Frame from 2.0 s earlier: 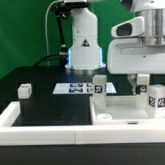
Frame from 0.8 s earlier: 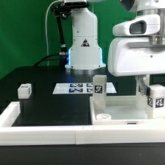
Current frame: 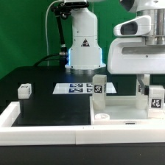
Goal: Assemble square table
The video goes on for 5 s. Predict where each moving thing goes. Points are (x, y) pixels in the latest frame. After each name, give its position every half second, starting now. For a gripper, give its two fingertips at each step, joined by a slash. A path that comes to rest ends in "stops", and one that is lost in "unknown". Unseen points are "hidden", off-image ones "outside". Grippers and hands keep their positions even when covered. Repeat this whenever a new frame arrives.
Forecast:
gripper: (149, 95)/(164, 95) (152, 93)/outside (153, 93)/(163, 96) (147, 92)/outside (143, 93)/outside (145, 94)/outside (146, 95)/outside (143, 96)/outside (147, 96)/(161, 94) (148, 95)/(160, 95) (147, 95)/(162, 95)

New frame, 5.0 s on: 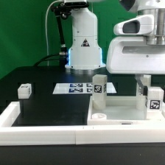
white square tabletop: (124, 111) (127, 112) stops
white table leg: (154, 104) (158, 104) (157, 104) (158, 103) (158, 104) stops
gripper: (147, 95)/(162, 95) (153, 94)/outside (153, 94)/outside (156, 93)/(164, 95) (154, 92)/outside (150, 93)/outside (147, 93)/outside (147, 94)/outside (146, 94)/outside (154, 94)/outside (154, 94)/outside

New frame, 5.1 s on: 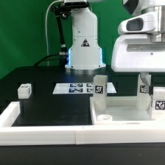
white square tabletop: (127, 112) (124, 111) (119, 110) stops
white table leg: (159, 104) (152, 104) (145, 104) stops
gripper: (153, 94)/outside (148, 93)/(163, 94) (137, 93)/(152, 95) (132, 91)/(163, 94) (119, 76)/(149, 78) (98, 72)/(128, 73) (86, 74)/(116, 75) (57, 75)/(86, 77) (33, 76)/(62, 78) (11, 77)/(38, 80) outside/(26, 79)

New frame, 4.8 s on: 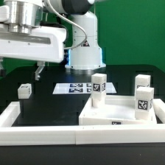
gripper: (4, 76)/(31, 79) outside/(24, 80) outside/(21, 79) (6, 77)/(29, 80) (6, 78)/(28, 80) (14, 82)/(36, 82) (13, 86)/(36, 85) (13, 87)/(35, 86) (14, 88)/(36, 87) (17, 90)/(39, 88) (15, 89)/(37, 87)

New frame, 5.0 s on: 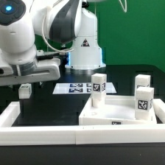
white table leg: (25, 91) (25, 91) (25, 91) (25, 91) (25, 91) (28, 91) (30, 90) (33, 85) (35, 74) (38, 70) (45, 69)
gripper: (15, 89)/(37, 87) (15, 89)/(36, 87) (15, 88)/(37, 87) (16, 88)/(37, 87) (17, 90)/(38, 89) (17, 91)/(37, 89) (24, 90)/(33, 90) (26, 86)/(35, 86) (30, 69)/(40, 69) (29, 72)/(39, 72) (45, 66)/(56, 67)

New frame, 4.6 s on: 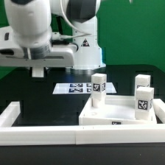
white table leg: (39, 69) (47, 70) (55, 70) (62, 70) (71, 71) (82, 70) (90, 71) (89, 77) (89, 85) (93, 95) (93, 99)
gripper: (32, 71)/(42, 71) (47, 65)/(58, 65) (45, 69)/(57, 70) (60, 69)/(71, 70) (66, 69)/(78, 70) (77, 69)/(90, 69) (85, 70)/(98, 70) (83, 73)/(97, 73) (82, 83)/(95, 84) (87, 93)/(100, 93) (87, 97)/(100, 98)

